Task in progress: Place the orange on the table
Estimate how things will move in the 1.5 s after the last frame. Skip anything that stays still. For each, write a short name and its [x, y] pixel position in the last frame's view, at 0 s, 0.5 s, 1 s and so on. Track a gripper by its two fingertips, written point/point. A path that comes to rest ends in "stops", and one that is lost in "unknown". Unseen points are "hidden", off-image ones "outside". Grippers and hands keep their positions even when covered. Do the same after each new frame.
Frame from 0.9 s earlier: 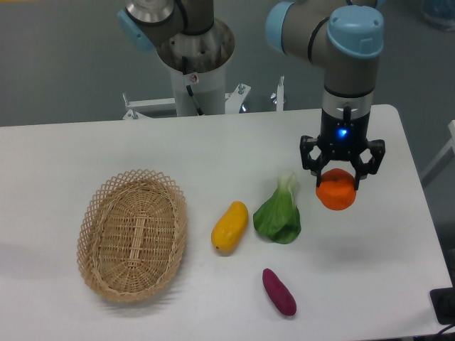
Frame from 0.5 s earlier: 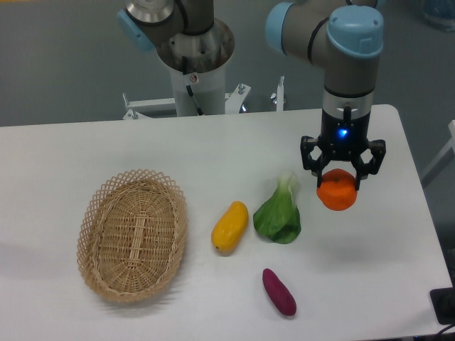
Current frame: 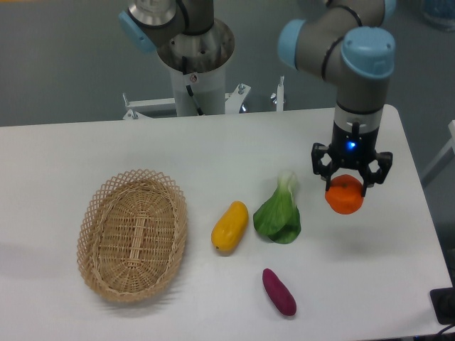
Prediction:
orange: [345, 195] [358, 194] [354, 192] [352, 195]
gripper: [359, 194]/[329, 189] [372, 195]/[346, 186] [367, 194]/[343, 184] [367, 196]/[339, 184]

